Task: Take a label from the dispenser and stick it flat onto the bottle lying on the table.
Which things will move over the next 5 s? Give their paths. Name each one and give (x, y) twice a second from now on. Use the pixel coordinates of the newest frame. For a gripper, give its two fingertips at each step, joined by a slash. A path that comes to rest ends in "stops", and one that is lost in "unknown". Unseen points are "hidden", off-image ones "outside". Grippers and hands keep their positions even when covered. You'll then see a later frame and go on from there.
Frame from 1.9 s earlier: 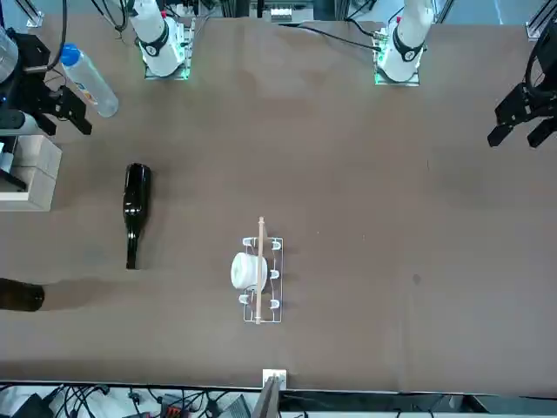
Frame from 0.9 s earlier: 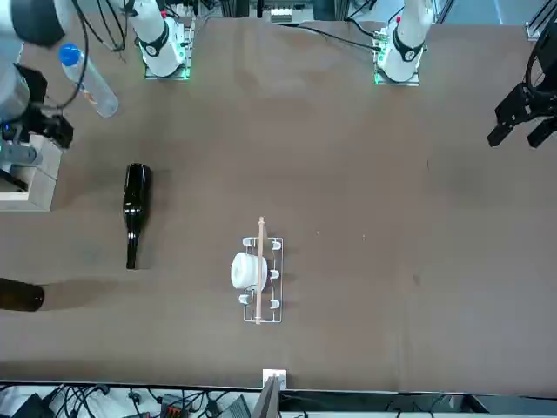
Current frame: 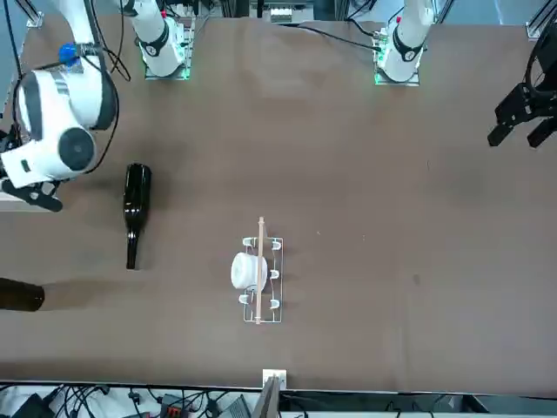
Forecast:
left gripper: (37, 171)/(17, 157) (32, 171)/(15, 158) (27, 172)/(12, 160) (23, 172)/(10, 160) (19, 171)/(8, 159) (17, 169)/(8, 160) (15, 167)/(9, 161) stops

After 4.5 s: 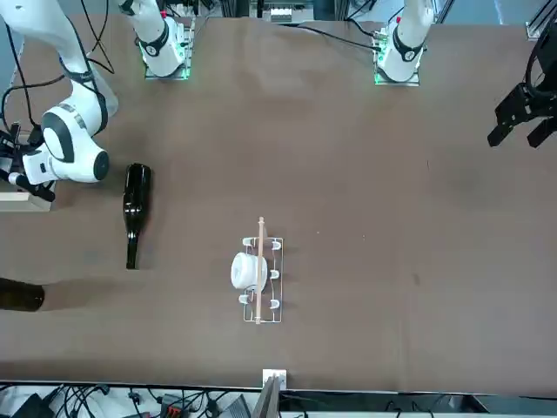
left gripper: (13, 165)/(10, 162) (12, 165)/(9, 162) (11, 163)/(9, 159) (16, 162)/(13, 159) (19, 157)/(16, 154) (20, 149)/(16, 146) (32, 147)/(29, 144) (64, 155)/(60, 153) (88, 165)/(84, 163) (109, 175)/(105, 175) (117, 180)/(113, 180)

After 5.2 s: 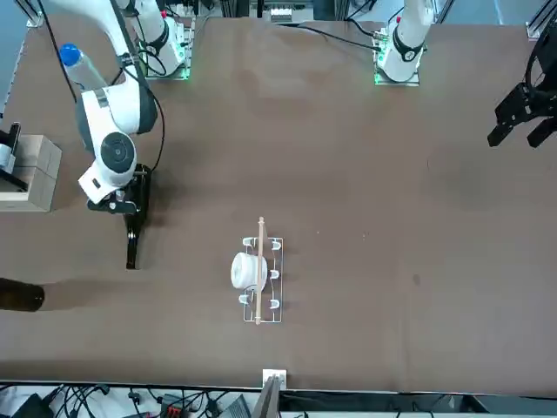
left gripper: (119, 182)/(115, 181) (121, 183)/(117, 182) (122, 183)/(117, 182) (122, 183)/(118, 182) (123, 184)/(118, 183) (123, 184)/(118, 183) (123, 184)/(119, 183) (126, 185)/(122, 184) (129, 185)/(124, 184) (132, 187)/(128, 186) (134, 189)/(130, 188)

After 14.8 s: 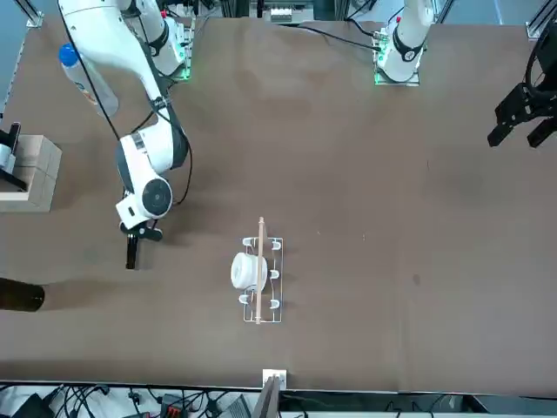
left gripper: (142, 196)/(134, 194) (143, 197)/(135, 195) (144, 198)/(137, 196) (148, 199)/(140, 197) (151, 199)/(144, 197) (160, 198)/(152, 195) (152, 192)/(145, 190) (147, 189)/(140, 186) stops

